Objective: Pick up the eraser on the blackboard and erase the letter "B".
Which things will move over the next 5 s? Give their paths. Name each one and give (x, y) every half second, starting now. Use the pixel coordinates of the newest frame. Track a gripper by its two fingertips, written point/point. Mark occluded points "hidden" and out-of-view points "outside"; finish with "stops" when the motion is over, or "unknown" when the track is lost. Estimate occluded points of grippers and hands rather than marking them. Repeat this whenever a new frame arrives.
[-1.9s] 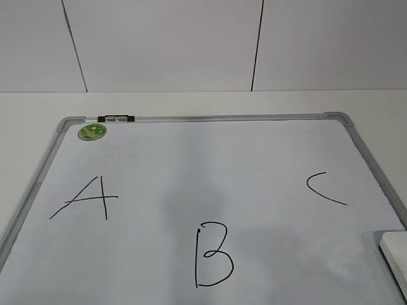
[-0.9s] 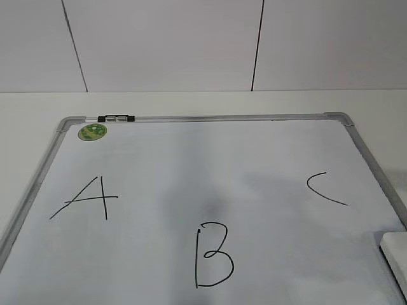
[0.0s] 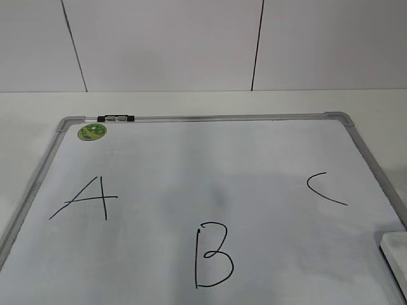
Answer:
robot's left gripper: outside (23, 148)/(40, 149) (49, 163)/(64, 163) (54, 169)/(67, 170) (53, 169)/(67, 170) (53, 171)/(66, 171) (52, 173)/(66, 174) (53, 175)/(67, 176) (54, 179)/(67, 180) (59, 181)/(62, 181) (61, 180)/(62, 180)

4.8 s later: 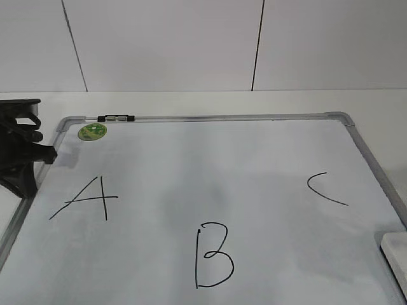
robot's right gripper: outside outside outside outside outside outside outside (406, 277)/outside (400, 289)/outside (401, 292)/outside (402, 288)/outside

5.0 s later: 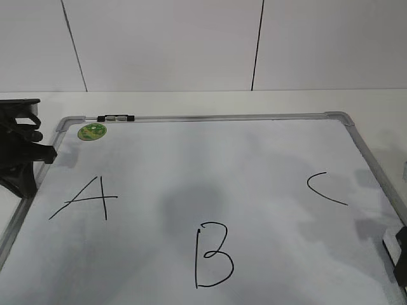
white board eraser: (406, 267) (380, 236) (321, 224) (280, 224) (241, 241) (206, 267) (197, 275) (239, 237) (219, 252) (193, 265) (190, 255)
robot's right gripper: (402, 285)/outside (377, 235)/outside (288, 224)/(325, 218) (243, 226)/(274, 213) (236, 231)/(266, 216) (175, 293)/(209, 264) (169, 302)/(203, 272) (229, 231)/(262, 219) (233, 227)/(265, 214) (158, 291)/(193, 263) (172, 268)/(202, 239)

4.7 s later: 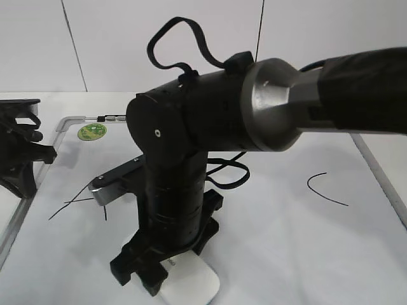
white board eraser: (174, 268) (203, 245) (236, 214) (256, 163) (326, 129) (369, 129) (374, 147) (374, 155) (370, 159) (369, 159) (367, 160)
robot's right gripper: (146, 290)/(181, 260) (179, 259)/(211, 234) (224, 210)/(256, 201) (227, 155)/(257, 150) (306, 111)/(340, 112) (348, 140)/(384, 140) (345, 156)/(379, 155) (350, 154)/(384, 157) (352, 162)/(385, 163) (345, 163)/(377, 165) (347, 162)/(380, 164)

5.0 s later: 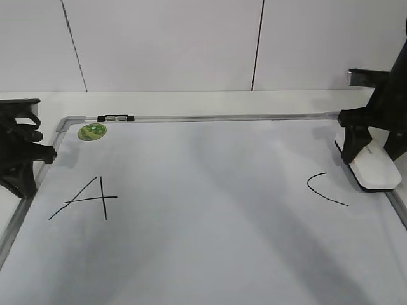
white board eraser: (368, 160) (366, 163) (365, 165) (364, 168) stops
robot's left gripper: (60, 181)/(62, 181) (60, 181)/(62, 181) (60, 181)/(62, 181) (60, 181)/(62, 181) (60, 181)/(62, 181) (58, 181)/(62, 181) (55, 150)/(65, 151) (35, 116)/(47, 116) outside outside outside
robot's right gripper: (347, 162)/(379, 164) (346, 165)/(378, 167) (344, 169)/(377, 171) (342, 168)/(380, 170) (347, 122)/(385, 124) (370, 73)/outside (391, 42)/outside outside outside outside outside

